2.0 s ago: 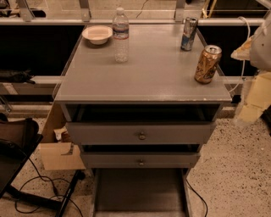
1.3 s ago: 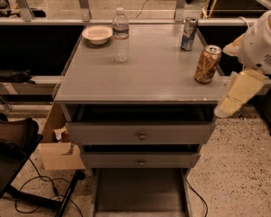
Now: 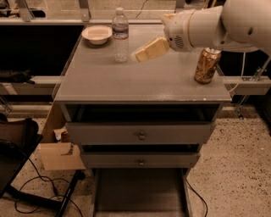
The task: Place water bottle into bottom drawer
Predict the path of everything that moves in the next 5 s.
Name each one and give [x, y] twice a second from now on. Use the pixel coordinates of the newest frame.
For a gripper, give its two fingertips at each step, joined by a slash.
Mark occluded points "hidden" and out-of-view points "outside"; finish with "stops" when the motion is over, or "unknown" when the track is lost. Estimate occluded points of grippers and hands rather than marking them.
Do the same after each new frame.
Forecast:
clear plastic water bottle: [121, 37] [121, 37] [121, 37] [121, 37] [121, 37] [117, 37] [113, 37] [113, 37] [114, 33] [116, 25] [120, 22]
robot gripper with yellow fingers: [133, 57]/[161, 18] [129, 52]/[159, 16] [116, 52]/[145, 23] [108, 52]/[137, 27] [105, 51]/[135, 29] [103, 42]/[124, 25] [100, 32]/[113, 22] [102, 31]/[113, 22] [102, 28]/[114, 19] [104, 19]/[116, 8] [106, 17]/[122, 2]

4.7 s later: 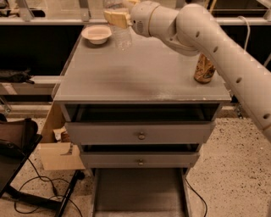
clear plastic water bottle: [118, 20] [122, 24] [130, 52] [143, 93] [154, 110] [157, 121] [156, 145] [155, 162] [152, 163] [142, 173] [133, 183]
robot gripper with yellow fingers: [105, 14]/[119, 1] [107, 18]/[124, 3] [115, 46]/[133, 30] [131, 88]/[147, 72] [142, 106]/[160, 90] [147, 118]/[163, 103] [148, 143]/[161, 128] [147, 161]/[158, 145] [145, 163]/[155, 147] [136, 173]/[146, 158] [127, 183]/[136, 169]

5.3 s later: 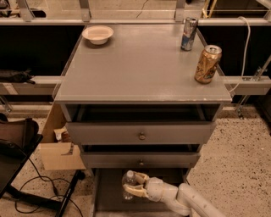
clear plastic water bottle: [129, 186] [125, 187] [122, 190] [120, 193] [118, 195] [118, 195] [122, 192] [127, 192] [132, 192] [132, 199] [127, 209]
robot gripper with yellow fingers: [124, 186]/[133, 172] [120, 188]/[129, 174] [118, 191]/[126, 177] [115, 194]/[122, 180] [113, 198]/[119, 184] [113, 198]/[118, 184] [116, 195]/[121, 181] [121, 197]/[124, 182] [126, 198]/[128, 183] [126, 206]/[128, 190] [123, 213]/[124, 200]

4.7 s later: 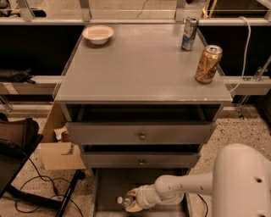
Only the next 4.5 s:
clear plastic water bottle: [131, 203] [125, 212] [123, 215] [123, 215] [123, 215] [123, 215] hidden hidden hidden hidden
robot gripper with yellow fingers: [126, 209]/[127, 194] [122, 215]/[123, 203] [121, 215]/[121, 206] [121, 215]/[121, 206] [121, 215]/[121, 206] [123, 215]/[123, 200] [126, 215]/[124, 197] [128, 215]/[127, 201] [135, 215]/[135, 205] [142, 215]/[144, 209]

